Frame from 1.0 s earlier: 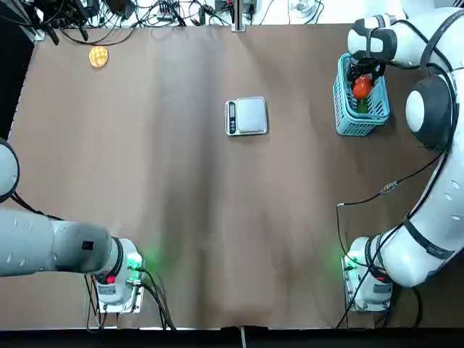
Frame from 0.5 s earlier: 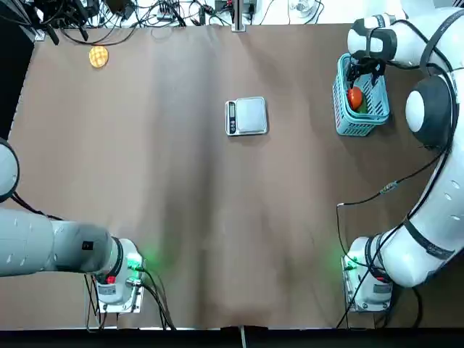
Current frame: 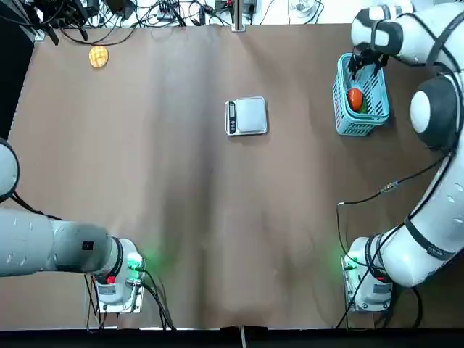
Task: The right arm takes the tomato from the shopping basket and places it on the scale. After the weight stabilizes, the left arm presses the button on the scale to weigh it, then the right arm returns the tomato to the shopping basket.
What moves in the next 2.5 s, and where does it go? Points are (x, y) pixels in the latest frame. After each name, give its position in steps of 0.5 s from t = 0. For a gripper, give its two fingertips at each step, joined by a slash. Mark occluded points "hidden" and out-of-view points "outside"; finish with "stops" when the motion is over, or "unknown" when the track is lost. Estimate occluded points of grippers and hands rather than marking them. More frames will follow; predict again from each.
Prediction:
right gripper: (353, 79)/(376, 75) (369, 38)/(394, 35) (384, 4)/(413, 1) (388, 10)/(417, 7) (390, 13)/(419, 10) (389, 12)/(418, 11)

